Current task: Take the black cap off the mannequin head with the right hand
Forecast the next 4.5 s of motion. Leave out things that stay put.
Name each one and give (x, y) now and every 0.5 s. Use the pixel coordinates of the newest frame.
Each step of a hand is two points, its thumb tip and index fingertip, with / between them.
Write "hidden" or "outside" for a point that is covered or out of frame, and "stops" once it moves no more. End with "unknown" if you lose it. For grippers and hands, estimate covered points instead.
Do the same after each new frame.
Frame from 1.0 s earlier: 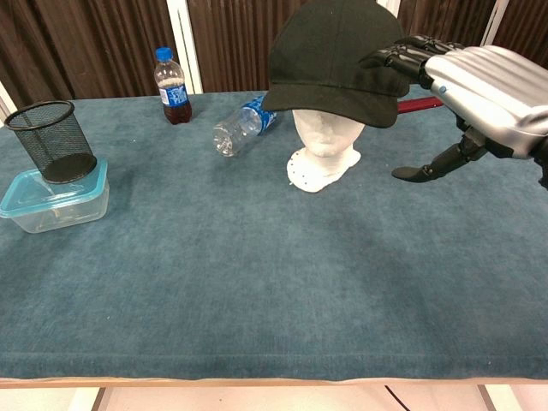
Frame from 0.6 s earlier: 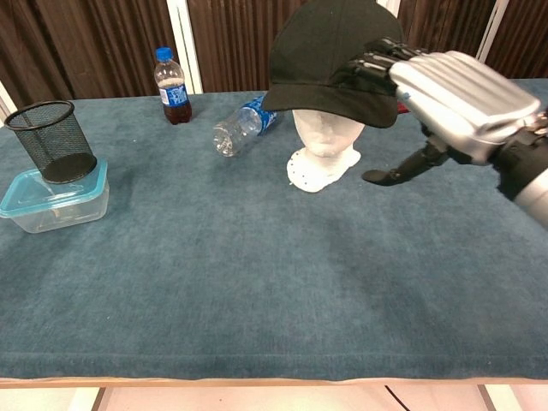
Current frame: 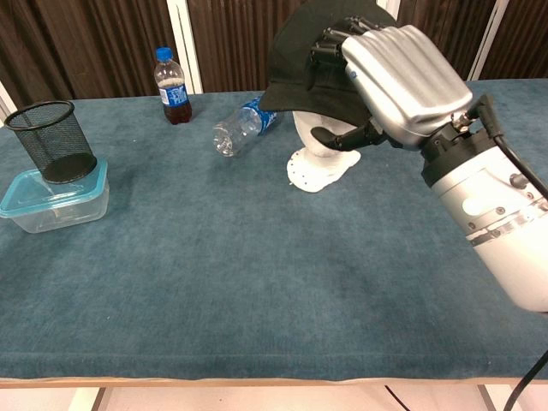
black baseball cap: (334, 62) (332, 57) (330, 33) (325, 7) hidden hidden (486, 122) (494, 171) (505, 204) (505, 204)
five-fingered robot hand: (313, 132)/(308, 86) (325, 112)/(332, 95) (328, 83)/(342, 72) (329, 33)/(344, 21) outside outside (495, 160)/(500, 144) (499, 239)/(464, 156) (546, 283)/(499, 212) outside

